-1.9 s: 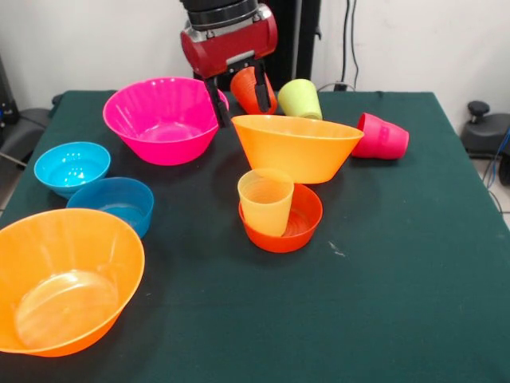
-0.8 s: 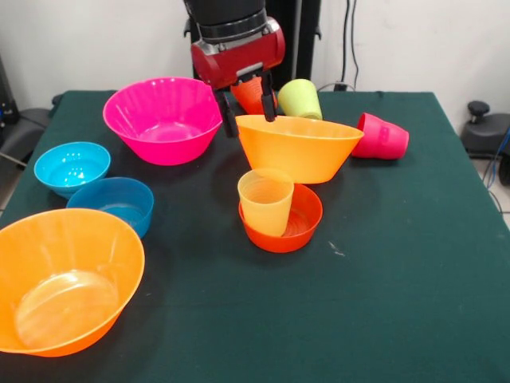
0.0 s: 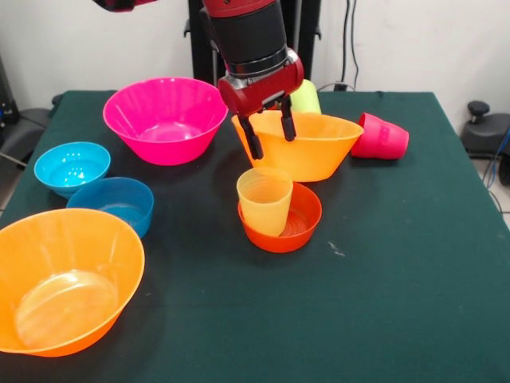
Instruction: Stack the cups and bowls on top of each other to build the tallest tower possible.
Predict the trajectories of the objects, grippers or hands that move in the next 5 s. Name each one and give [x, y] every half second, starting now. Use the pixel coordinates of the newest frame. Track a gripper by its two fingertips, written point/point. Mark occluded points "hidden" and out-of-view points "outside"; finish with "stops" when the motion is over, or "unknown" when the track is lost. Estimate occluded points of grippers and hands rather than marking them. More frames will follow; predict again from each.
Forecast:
gripper: [291, 140]/[267, 154] [293, 143]/[269, 157] [290, 145]/[266, 159] [277, 146]/[253, 159] [275, 146]/[250, 159] [264, 147]/[239, 159] [236, 151]/[211, 163] [233, 155]/[210, 166] [236, 140]/[214, 151] [224, 129]/[200, 139] [220, 126]/[196, 135]

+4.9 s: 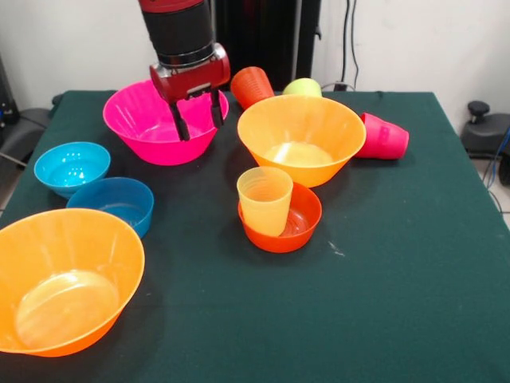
light green cup: [304, 104] [304, 104] [304, 104] [304, 104] [305, 104] [307, 104] [311, 103] [325, 102] [325, 101] [311, 103] [299, 105]
gripper: [219, 126]/[194, 136] [235, 125]/[212, 135] [261, 125]/[239, 137] [266, 128]/[245, 139] [269, 139]/[248, 150] [273, 150]/[252, 161] [266, 158]/[266, 159] [267, 158]/[267, 158] [266, 154]/[266, 154] [253, 153]/[253, 153] [243, 147]/[243, 147]

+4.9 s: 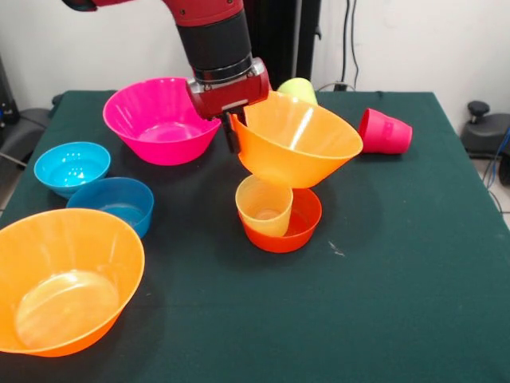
large orange bowl: [294, 140] [289, 133] [283, 103] [279, 78] [288, 74] [297, 82] [292, 87] [287, 97] [292, 110] [292, 107] [275, 106]
gripper: [244, 148]/[244, 148] [240, 145]/[240, 145] [227, 112]/[227, 112] [216, 72]/[216, 72] [227, 77]/[227, 77] [242, 92]/[242, 92] [229, 98]/[229, 98] [222, 110]/[222, 110] [228, 124]/[228, 124] [231, 120]/[231, 120] [210, 117]/[210, 117]

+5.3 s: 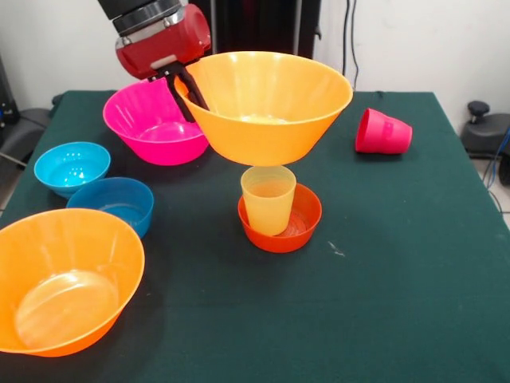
large orange bowl: [263, 105] [265, 107] [273, 108] [286, 112] [296, 118] [292, 125] [287, 128] [285, 130] [284, 130] [279, 131] [270, 133]
gripper: [202, 117]/[202, 117] [205, 120]/[205, 120] [216, 123]/[216, 123] [230, 129]/[230, 129] [239, 137]/[239, 137] [231, 141]/[231, 141] [225, 145]/[225, 145] [224, 146]/[224, 146] [222, 146]/[222, 146] [218, 146]/[218, 146] [208, 148]/[208, 148]

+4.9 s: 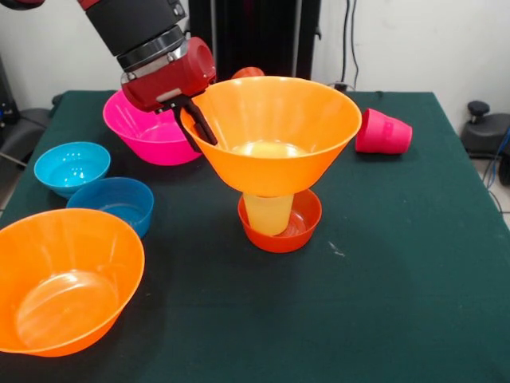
large orange bowl: [271, 132] [267, 133] [266, 133] [261, 132] [265, 126] [272, 123] [280, 123] [282, 125] [275, 135] [268, 143] [264, 145]
gripper: [210, 147]/[210, 147] [206, 148]/[206, 148] [205, 148]/[205, 148] [200, 146]/[200, 146] [202, 141]/[202, 141] [214, 137]/[214, 137] [222, 138]/[222, 138] [224, 139]/[224, 139] [219, 149]/[219, 149] [207, 158]/[207, 158] [207, 159]/[207, 159]

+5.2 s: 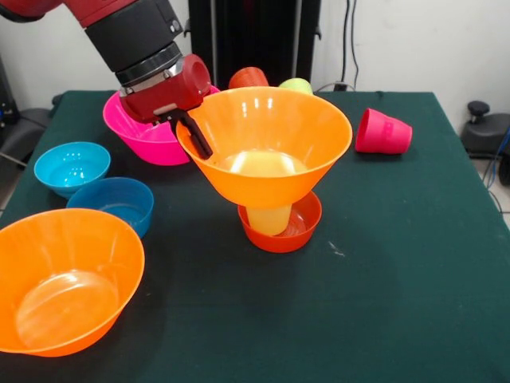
large orange bowl: [264, 144] [257, 140] [256, 135] [264, 133] [275, 123] [272, 122] [270, 122] [263, 127] [262, 129] [269, 131] [275, 134]
gripper: [205, 157]/[205, 157] [195, 150]/[195, 150] [194, 147]/[194, 147] [205, 145]/[205, 145] [220, 132]/[220, 132] [220, 128]/[220, 128] [219, 128]/[219, 128] [209, 134]/[209, 134] [207, 137]/[207, 137] [216, 141]/[216, 141] [222, 143]/[222, 143]

